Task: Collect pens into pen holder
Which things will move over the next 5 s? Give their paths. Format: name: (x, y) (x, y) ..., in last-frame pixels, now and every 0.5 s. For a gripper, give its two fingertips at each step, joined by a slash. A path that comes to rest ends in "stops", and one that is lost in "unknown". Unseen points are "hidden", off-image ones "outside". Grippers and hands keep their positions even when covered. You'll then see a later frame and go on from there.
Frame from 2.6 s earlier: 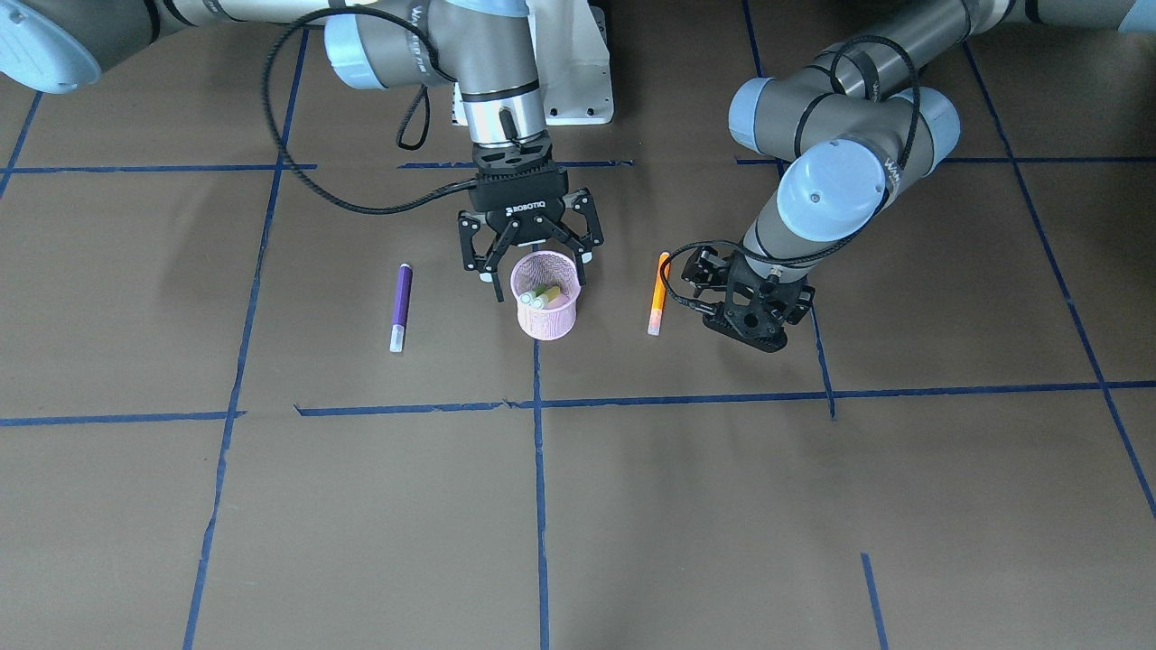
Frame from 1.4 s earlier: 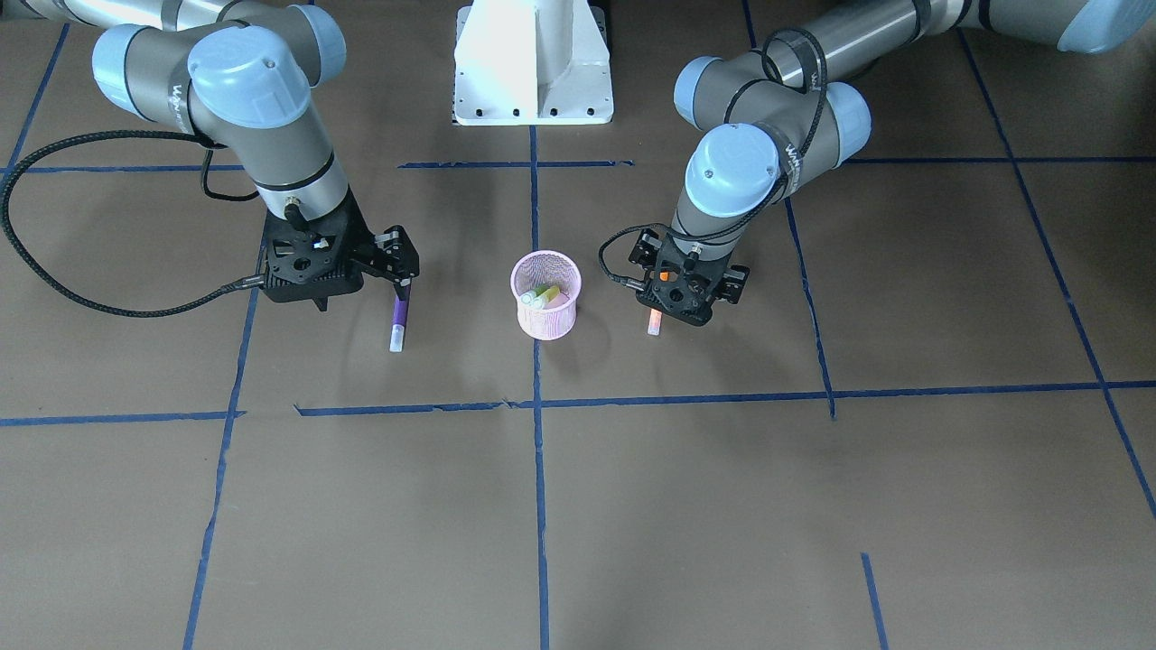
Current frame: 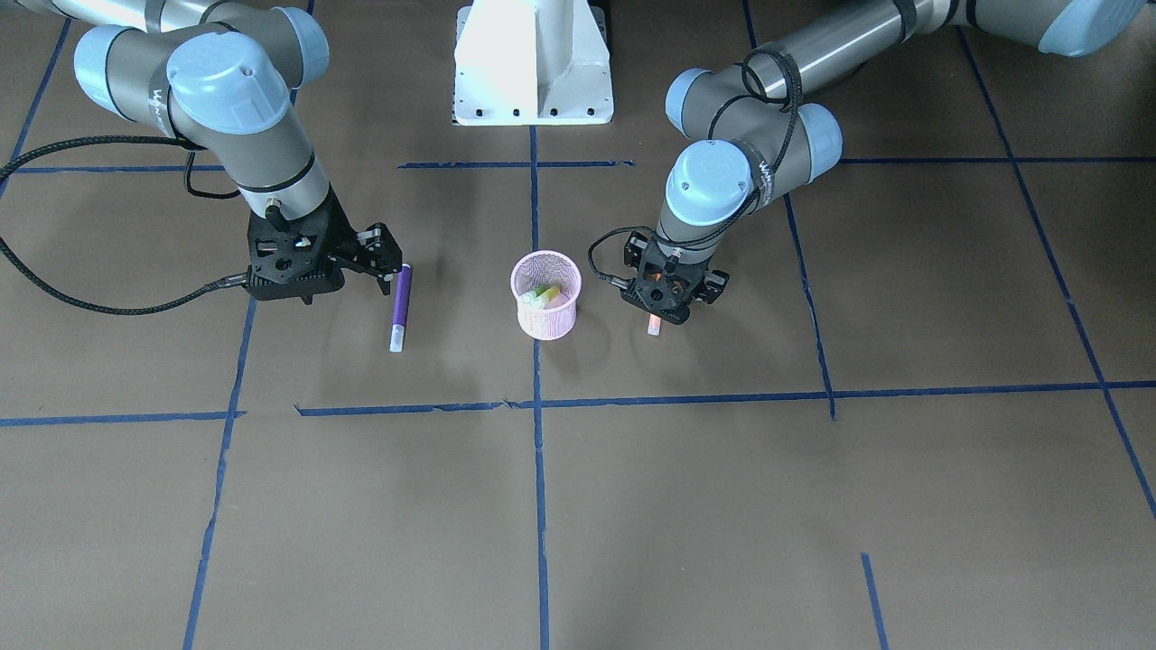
orange pen: (659, 292) (659, 292) (659, 292) (660, 292) (661, 292) (673, 289) (638, 275) (607, 273) (578, 274) (562, 280) (558, 289)
robot's left gripper: (687, 300)/(641, 278) (683, 300)/(646, 282) (678, 299)/(649, 285) (670, 296)/(655, 288) (668, 295)/(658, 290) (681, 289)/(669, 284) (646, 275)/(635, 268) (594, 269)/(583, 260) (567, 271)/(556, 261) (563, 285)/(553, 274) (558, 290)/(549, 278)
robot's right gripper: (384, 291)/(313, 300) (386, 291)/(314, 300) (385, 292)/(312, 301) (383, 292)/(310, 301) (382, 292)/(309, 301) (384, 292)/(311, 301) (405, 280)/(336, 289) (426, 276)/(360, 283) (441, 283)/(376, 288) (436, 284)/(372, 288) (435, 295)/(374, 301)

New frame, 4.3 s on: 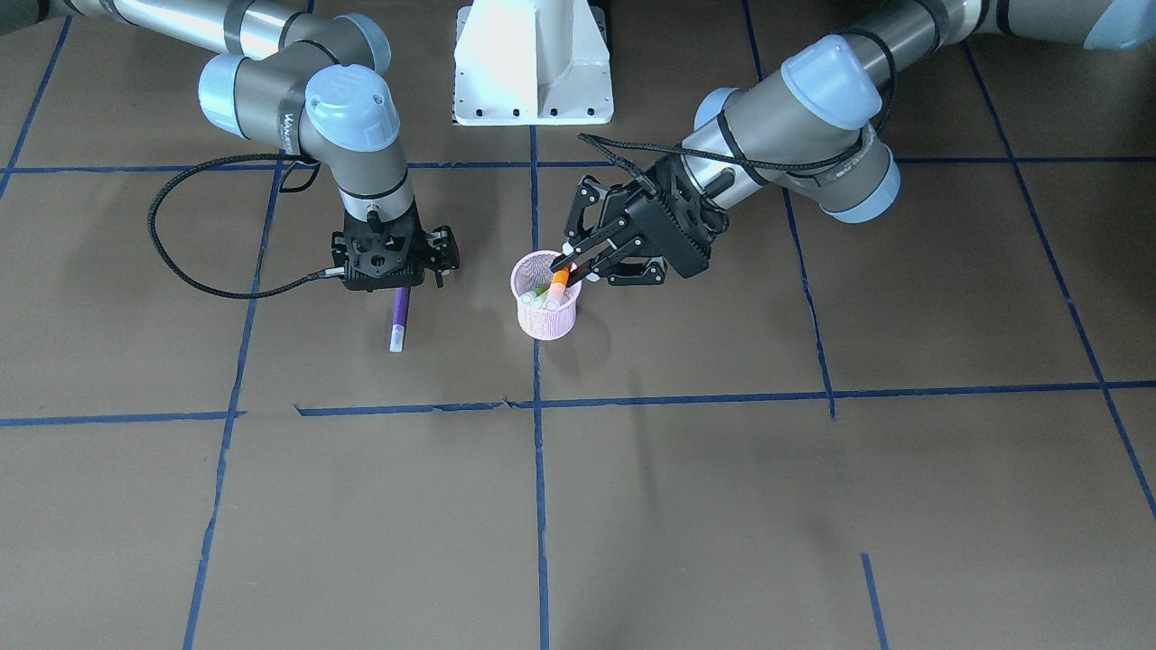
orange pen: (564, 274) (560, 285) (556, 290) (553, 291) (549, 292) (550, 296) stops
robot's left gripper: (563, 281)/(553, 270) (562, 288)/(553, 276) (550, 291)/(541, 279) (543, 286)/(536, 274) (547, 288)/(540, 277) (544, 288)/(538, 276) (547, 296)/(535, 276) (568, 315)/(534, 258) (600, 320)/(553, 262) (645, 290)/(581, 242) (661, 273)/(596, 229)

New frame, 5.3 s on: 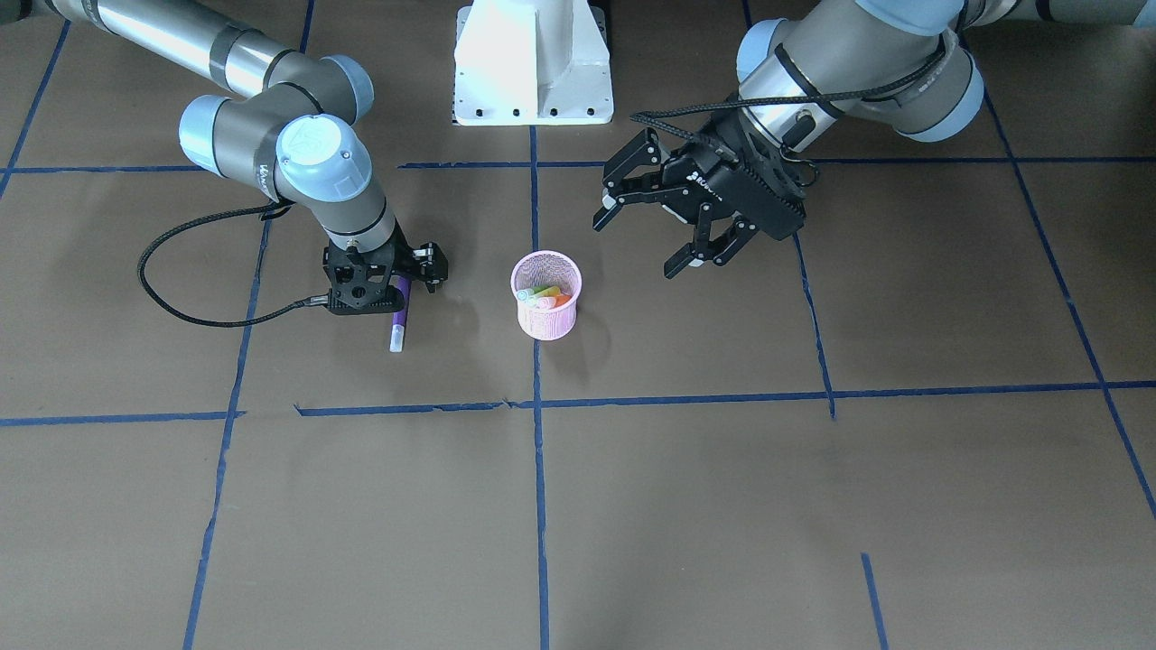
purple pen: (401, 307) (401, 307) (401, 307) (401, 307) (403, 307) (411, 306) (418, 305) (451, 307) (486, 307) (518, 304) (527, 296)
robot's left gripper: (663, 273)/(599, 229) (666, 274)/(601, 230) (666, 274)/(602, 230) (666, 274)/(602, 230) (668, 275)/(603, 231) (669, 275)/(604, 232) (670, 275)/(605, 231) (706, 279)/(643, 243) (801, 297)/(740, 278) (959, 321)/(893, 308) (1131, 344)/(1057, 328)
robot's right gripper: (431, 290)/(370, 293) (429, 291)/(370, 294) (421, 294)/(382, 296) (420, 294)/(389, 295) (416, 295)/(395, 296) (411, 295)/(399, 295) (424, 289)/(411, 290) (461, 288)/(447, 290) (494, 292)/(479, 294) (528, 292)/(513, 294) (557, 288)/(543, 290)

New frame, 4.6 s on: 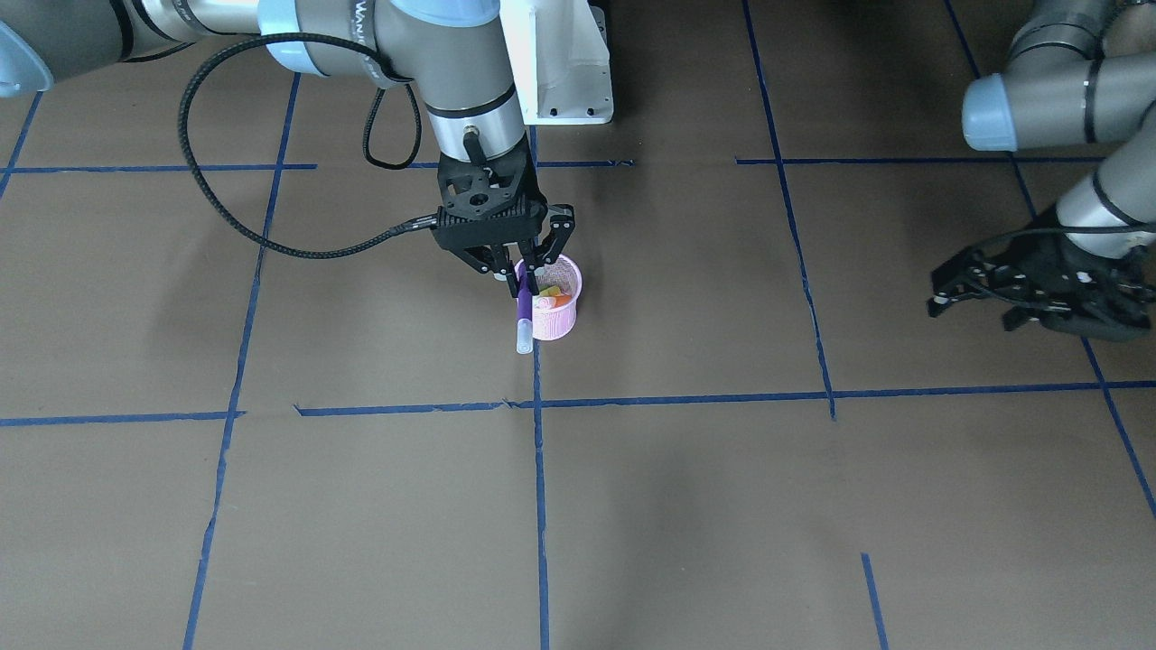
purple pen: (524, 303) (528, 295) (532, 286) (536, 280) (540, 282) (544, 285) (544, 289) stops
robot's left gripper: (995, 325)/(926, 312) outside/(1083, 329) outside/(1141, 326) outside/(1145, 326) outside outside outside outside outside outside outside
robot's right gripper: (534, 292)/(519, 294) (562, 286)/(548, 288) (540, 283)/(527, 285) (549, 272)/(536, 275) (553, 272)/(539, 274) (567, 268)/(521, 275) (551, 277)/(475, 289) (344, 317)/(259, 330) (82, 334)/outside outside outside

